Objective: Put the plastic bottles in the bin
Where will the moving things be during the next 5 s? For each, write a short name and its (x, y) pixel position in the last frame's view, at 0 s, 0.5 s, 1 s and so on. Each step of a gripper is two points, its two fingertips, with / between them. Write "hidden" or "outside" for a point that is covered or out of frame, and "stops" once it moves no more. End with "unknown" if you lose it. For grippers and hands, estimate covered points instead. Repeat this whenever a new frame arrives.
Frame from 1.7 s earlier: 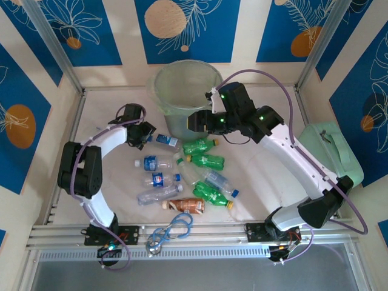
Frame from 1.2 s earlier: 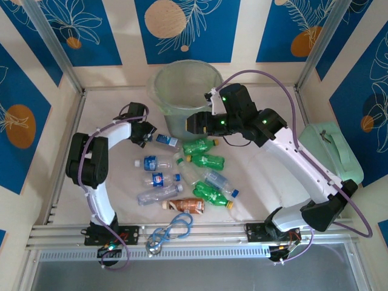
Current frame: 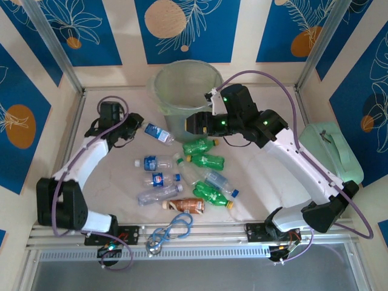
clear bottle with blue and white label: (158, 133) (157, 111) (162, 105) (167, 103) (171, 94) (177, 84) (184, 74) (187, 78) (190, 108) (191, 115) (191, 115)
robot's left gripper: (139, 125)/(141, 121) (138, 91)/(138, 89) (150, 79)/(148, 78) (156, 77)/(154, 77) (160, 72)/(158, 71) (165, 73)/(158, 69) (141, 80)/(148, 71) (131, 115)/(146, 105) (129, 118)/(144, 109) stops
robot's right gripper: (186, 126)/(199, 127) (181, 117)/(197, 119) (178, 105)/(188, 112) (169, 105)/(176, 112) (165, 106)/(171, 112) (168, 102)/(173, 106) (182, 81)/(191, 85) (183, 84)/(195, 88) (180, 83)/(195, 88) (206, 93)/(222, 96) (212, 153)/(231, 154)

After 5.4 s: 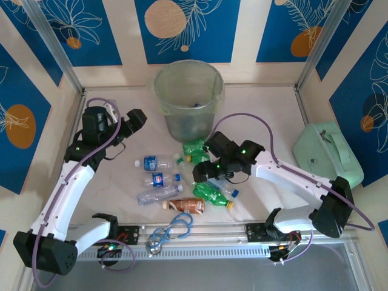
blue-capped bottle with pale blue label: (219, 182) (219, 182) (221, 182) (227, 182) (233, 182) (233, 181) (233, 178) (223, 159) (203, 130) (192, 125) (182, 128)
robot's left gripper: (129, 126)/(143, 115) (129, 136)/(143, 124) (129, 135)/(143, 123) (130, 135)/(144, 123) (131, 134)/(144, 122) (132, 134)/(145, 122) (132, 134)/(145, 123) (137, 121)/(149, 110) (169, 108)/(175, 103) (178, 108)/(182, 105) (183, 104)/(184, 102)
robot's right gripper: (199, 177)/(216, 174) (208, 174)/(229, 173) (209, 180)/(230, 177) (221, 175)/(241, 177) (224, 175)/(246, 178) (223, 177)/(243, 179) (228, 176)/(241, 177) (220, 152)/(232, 154) (197, 122)/(203, 124) (189, 117)/(192, 120) (176, 121)/(179, 123)

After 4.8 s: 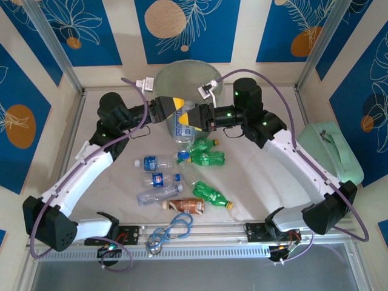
blue-capped bottle with pale blue label: (184, 128) (179, 128) (175, 114) (170, 104) (167, 101) (170, 93) (180, 76) (189, 96) (189, 101) stops
robot's left gripper: (182, 105)/(184, 102) (183, 101)/(183, 100) (176, 93)/(177, 90) (156, 83)/(157, 78) (153, 83)/(153, 77) (144, 92)/(149, 78) (123, 114)/(136, 100) (124, 124)/(138, 111) (123, 141)/(136, 127) (128, 166)/(135, 153) (133, 170)/(138, 156)
robot's right gripper: (179, 121)/(182, 123) (175, 121)/(177, 123) (172, 116)/(178, 120) (170, 126)/(177, 128) (173, 126)/(176, 127) (176, 117)/(179, 118) (182, 90)/(187, 92) (181, 92)/(191, 97) (176, 101)/(188, 103) (178, 138)/(191, 136) (172, 149)/(185, 147)

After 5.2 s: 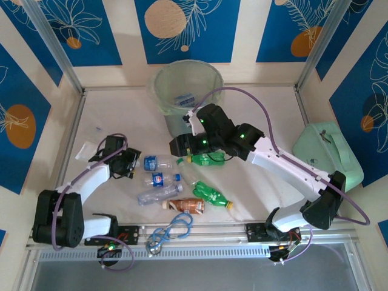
white-capped bottle with blue label: (155, 163) (155, 162) (155, 162) (158, 138) (161, 113) (167, 108) (168, 111) (168, 110) (169, 105) (170, 104) (176, 95)
robot's left gripper: (134, 170)/(139, 156) (138, 168)/(141, 157) (140, 163)/(142, 156) (140, 141)/(141, 136) (144, 98)/(144, 96) (155, 88)/(153, 87) (158, 89)/(156, 88) (159, 88)/(157, 87) (158, 84)/(155, 83) stops
robot's right gripper: (171, 149)/(184, 146) (171, 149)/(184, 147) (171, 149)/(184, 146) (175, 145)/(188, 142) (186, 120)/(202, 123) (180, 113)/(187, 118) (171, 119)/(178, 122) (169, 121)/(177, 122) (169, 124)/(178, 126) (170, 122)/(177, 124) (172, 120)/(177, 122)

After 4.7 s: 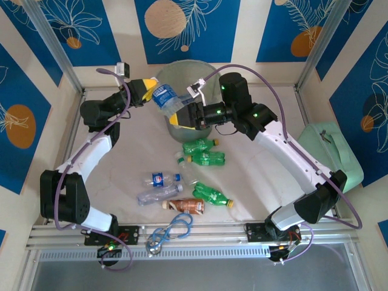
white-capped bottle with blue label: (170, 104) (179, 89) (187, 74) (187, 88) (187, 101) stops
green bottle with yellow cap: (212, 195) (212, 195) (212, 195) (212, 195) (212, 195) (212, 195) (212, 195) (212, 195) (212, 195) (216, 195) (220, 187)
robot's left gripper: (158, 84)/(156, 82) (160, 87)/(155, 81) (141, 94)/(149, 89) (143, 101)/(151, 95) (144, 103)/(152, 97) (157, 110)/(166, 108) (162, 112)/(171, 109) stops
robot's right gripper: (171, 121)/(177, 123) (174, 116)/(180, 118) (184, 84)/(193, 89) (181, 86)/(196, 91) (185, 87)/(200, 94) (203, 117)/(209, 122) (205, 157)/(222, 162) (207, 165)/(227, 168) (203, 193)/(224, 189) (205, 196)/(225, 189) (213, 195)/(232, 191)

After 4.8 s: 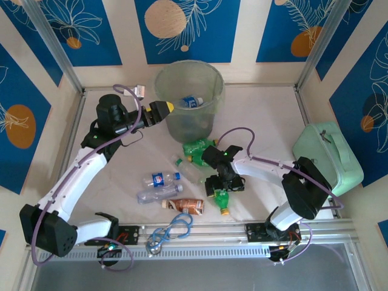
green bottle with yellow cap: (221, 194) (220, 178) (219, 161) (211, 142) (197, 127) (192, 125) stops
robot's left gripper: (164, 111)/(173, 107) (164, 112)/(173, 107) (164, 112)/(173, 107) (169, 106)/(175, 101) (182, 107)/(184, 104) (181, 103)/(182, 100) (139, 112)/(152, 102) (134, 121)/(148, 109) (130, 143)/(144, 129) (132, 165)/(144, 152) (133, 173)/(144, 158)
robot's right gripper: (214, 194)/(234, 190) (213, 195)/(229, 193) (214, 185)/(227, 185) (203, 131)/(211, 133) (185, 129)/(190, 128) (184, 124)/(189, 122) (193, 80)/(202, 84) (187, 75)/(199, 86) (189, 85)/(203, 93) (198, 128)/(213, 130) (211, 149)/(227, 154)

